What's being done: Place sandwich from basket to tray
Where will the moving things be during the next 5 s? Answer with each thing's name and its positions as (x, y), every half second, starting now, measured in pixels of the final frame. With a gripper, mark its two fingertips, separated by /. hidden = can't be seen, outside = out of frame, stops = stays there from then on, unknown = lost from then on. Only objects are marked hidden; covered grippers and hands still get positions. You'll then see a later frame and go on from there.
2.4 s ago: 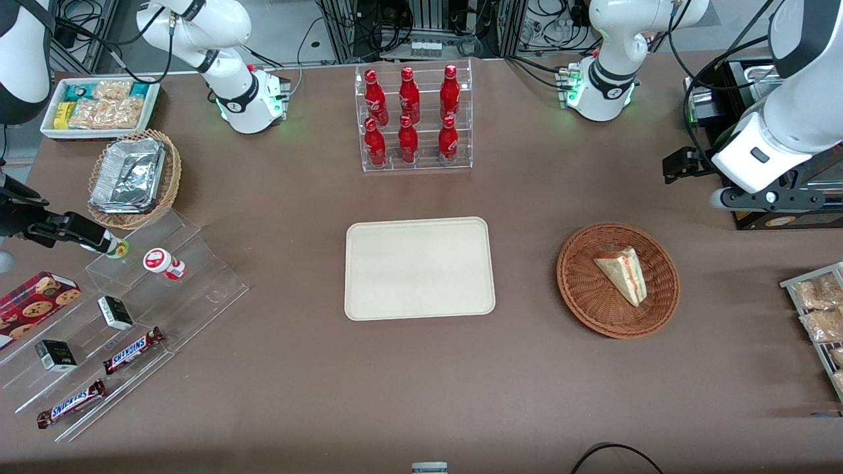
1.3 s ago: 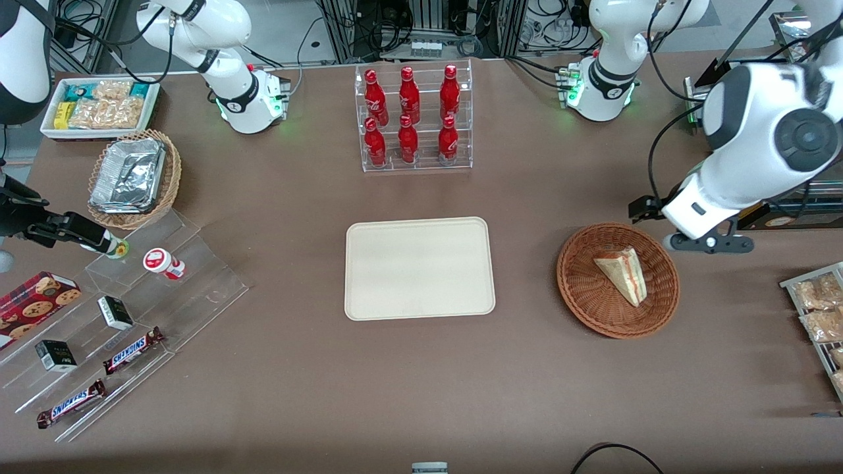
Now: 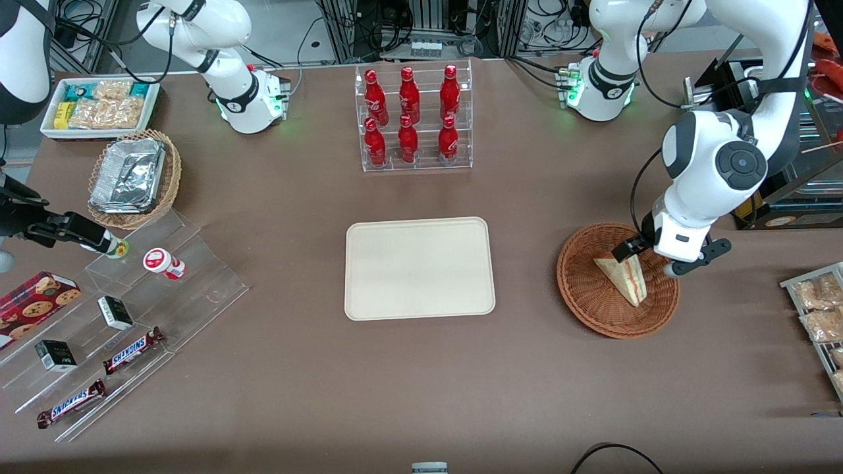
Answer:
triangular sandwich: (624, 274) (624, 274) (624, 274) (624, 274) (624, 274) (613, 272) (598, 269) (579, 266) (518, 261) (462, 258) (434, 261)
gripper: (619, 259)/(652, 242) (618, 263)/(646, 242) (613, 266)/(640, 245) (613, 272)/(639, 250) (612, 273)/(636, 252) (618, 267)/(627, 259) (623, 259)/(627, 256) (580, 250)/(585, 248) (510, 238)/(516, 237) (458, 234)/(464, 234) (426, 240)/(431, 239)

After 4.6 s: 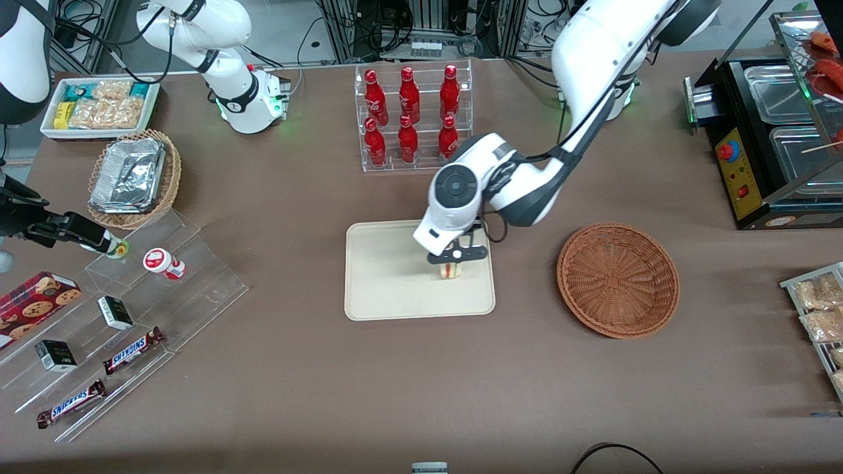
triangular sandwich: (449, 258) (429, 262) (422, 264) stops
gripper: (448, 235)/(454, 234) (422, 242)/(428, 241) (422, 250)/(428, 249) (418, 251)/(426, 250) (406, 254)/(436, 247) (399, 249)/(436, 242) (409, 239)/(447, 234) (464, 250)/(506, 245) (539, 246)/(585, 245) (615, 217)/(664, 221) (663, 178)/(716, 181)

